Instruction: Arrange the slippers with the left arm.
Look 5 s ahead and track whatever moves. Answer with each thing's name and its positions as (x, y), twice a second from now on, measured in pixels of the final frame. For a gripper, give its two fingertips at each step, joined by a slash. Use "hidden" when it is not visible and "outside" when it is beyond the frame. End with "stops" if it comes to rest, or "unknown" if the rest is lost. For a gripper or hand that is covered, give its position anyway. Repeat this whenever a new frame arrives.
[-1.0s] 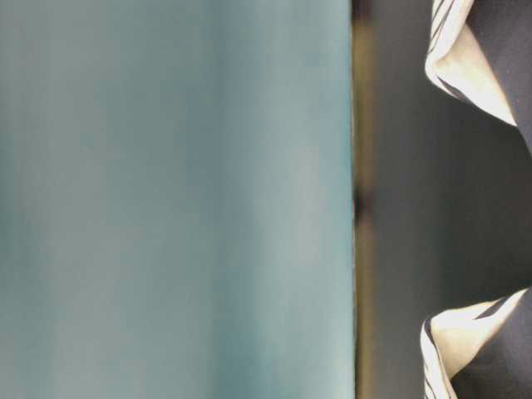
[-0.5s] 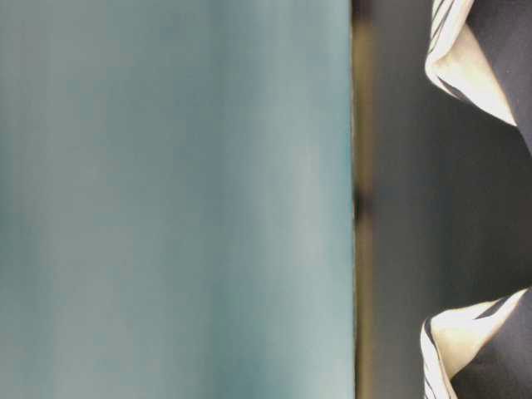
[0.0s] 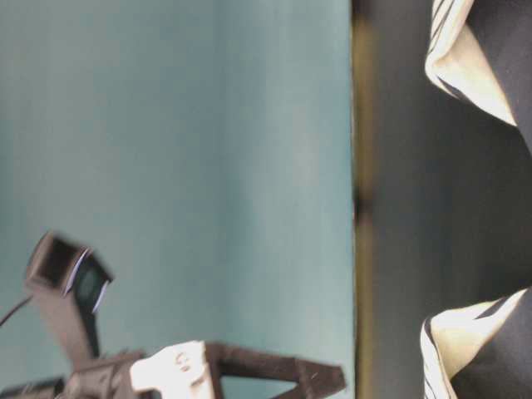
navy slipper with striped band: (485, 353) (485, 353) (489, 353) (453, 352) (391, 351) (419, 337) (446, 323) (474, 309) (470, 296) stops
black robot gripper: (344, 378)/(316, 394) (420, 371)/(388, 380) (473, 379)/(439, 376) (452, 372)/(428, 366) (379, 355)/(373, 353) (405, 334)/(398, 333) (430, 314)/(422, 312) (455, 293)/(446, 292) (471, 289)/(425, 280) (412, 156)/(358, 142) (463, 47)/(394, 38)

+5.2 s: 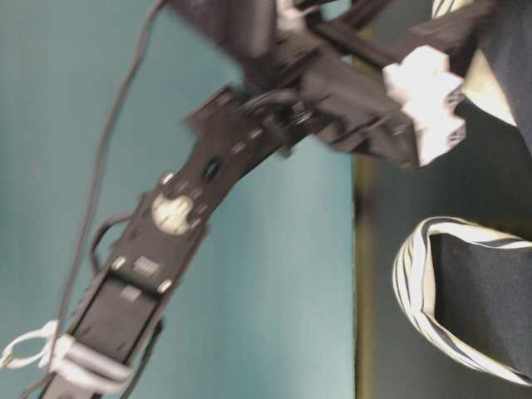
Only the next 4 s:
navy slipper with striped band: (487, 55) (481, 60) (442, 82) (380, 107) (424, 145) (466, 143) (473, 147) (470, 145) (467, 145)
black robot gripper: (493, 6)/(418, 0) (480, 11)/(454, 4) (421, 23)/(414, 21) (362, 104)/(356, 105) (403, 145)/(397, 146) (436, 147)/(429, 148) (449, 149)/(441, 151) (470, 137)/(431, 145) (353, 112)/(313, 120)

